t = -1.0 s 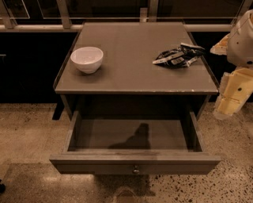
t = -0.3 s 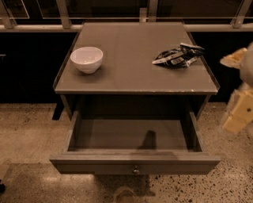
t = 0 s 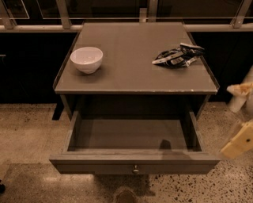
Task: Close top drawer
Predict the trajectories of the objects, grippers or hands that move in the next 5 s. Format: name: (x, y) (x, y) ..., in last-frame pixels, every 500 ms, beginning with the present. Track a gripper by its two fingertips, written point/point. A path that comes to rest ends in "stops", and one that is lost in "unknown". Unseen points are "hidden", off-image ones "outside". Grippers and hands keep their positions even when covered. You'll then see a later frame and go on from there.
gray drawer with metal knob: (135, 142) (135, 142) (135, 142) (135, 142) (135, 142) (135, 142) (135, 142) (135, 140) (135, 137) (135, 132) (135, 127)
robot gripper with yellow fingers: (228, 89)/(222, 156) (217, 109)/(205, 160) (211, 124)/(201, 160) (209, 137)/(204, 157) (206, 150)/(206, 154) (202, 165)/(202, 169) (195, 172)/(194, 176) (186, 168)/(185, 171) (178, 162)/(177, 165) (174, 154)/(173, 156) (170, 145)/(170, 147)

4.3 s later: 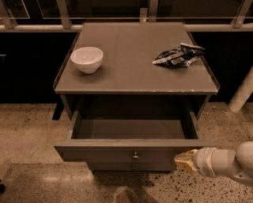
gray drawer with metal knob: (135, 134) (135, 129) (134, 124) (134, 120) (134, 119) (134, 117) stops
robot gripper with yellow fingers: (175, 157)/(174, 159) (172, 148)/(171, 150) (168, 139)/(167, 142) (165, 132)/(165, 134) (165, 128)/(164, 131) (165, 125)/(163, 127) (164, 124)/(163, 126) (169, 131)/(168, 133) (168, 133)/(166, 136) (171, 129)/(162, 140) (176, 125)/(159, 150)

